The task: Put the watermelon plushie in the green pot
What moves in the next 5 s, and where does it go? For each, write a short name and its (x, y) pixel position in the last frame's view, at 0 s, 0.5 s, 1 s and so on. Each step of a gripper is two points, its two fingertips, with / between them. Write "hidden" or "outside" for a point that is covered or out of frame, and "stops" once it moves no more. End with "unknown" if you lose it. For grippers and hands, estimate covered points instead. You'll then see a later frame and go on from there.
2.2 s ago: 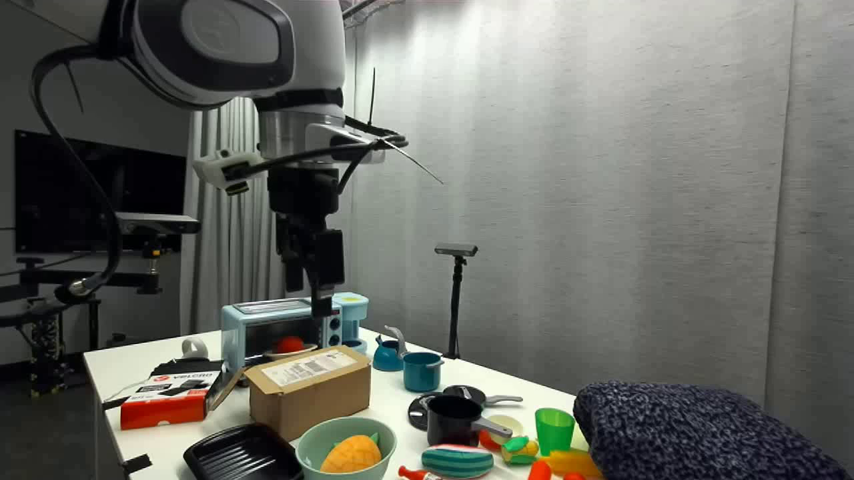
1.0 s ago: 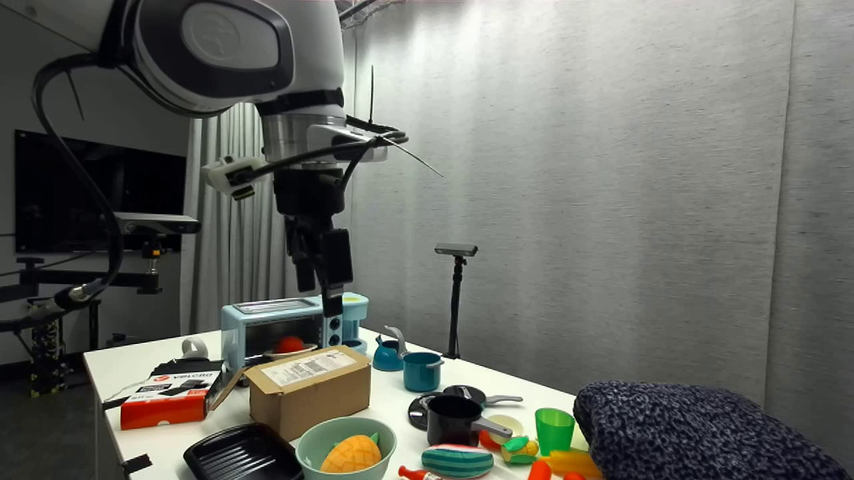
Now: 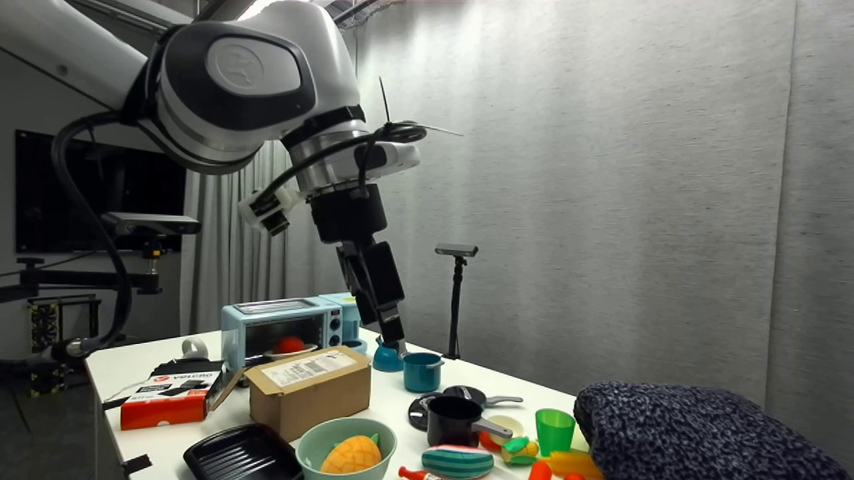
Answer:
gripper: (395, 339)/(373, 323) (393, 333)/(371, 318) (394, 335)/(366, 320) (401, 338)/(363, 325) (401, 338)/(363, 325) (401, 338)/(363, 325) (401, 338)/(363, 325) (400, 338)/(363, 325) (422, 358)/(390, 338) (452, 387)/(418, 365) (462, 391)/(427, 369)

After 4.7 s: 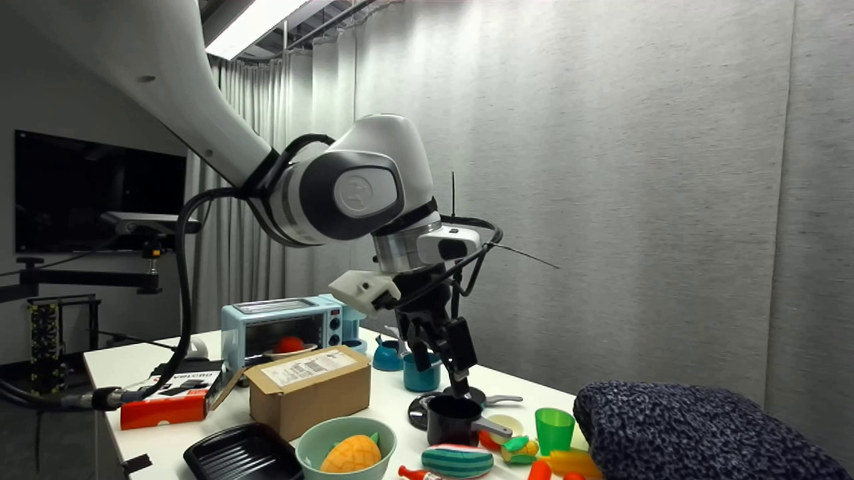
gripper: (461, 393)/(426, 371) (462, 391)/(427, 369) (466, 396)/(432, 373) (471, 414)/(446, 382) (473, 451)/(454, 412) (471, 475)/(453, 436) (466, 470)/(448, 433) outside/(455, 446) outside/(467, 458) outside/(467, 458) (483, 475)/(478, 466)

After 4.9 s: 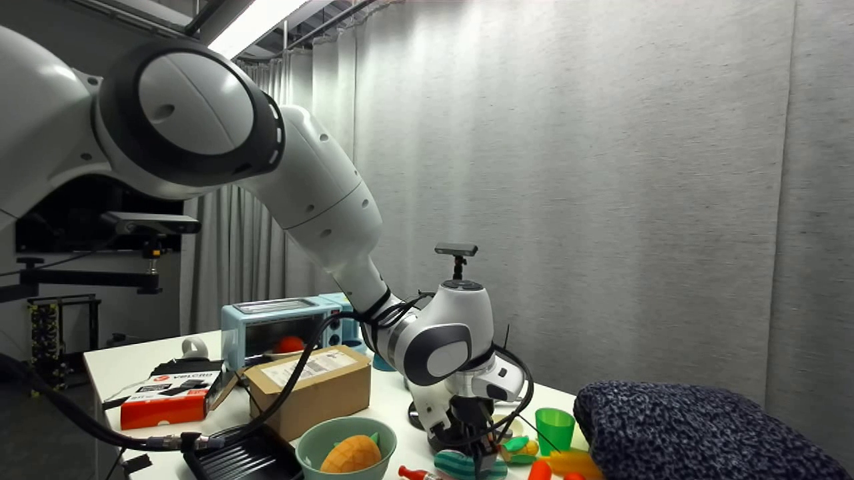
watermelon plushie: (470, 465) (471, 436) (472, 407) (404, 376) (335, 392) (344, 407) (354, 421) (360, 431) stops
gripper: (481, 477)/(474, 463) (488, 469)/(486, 466) (487, 409)/(484, 407) (418, 372)/(414, 371) (353, 390)/(349, 389) (365, 416)/(356, 414) (390, 430)/(353, 422) (433, 428)/(390, 410) (462, 431)/(424, 410) (469, 435)/(434, 413) (475, 407)/(436, 391)

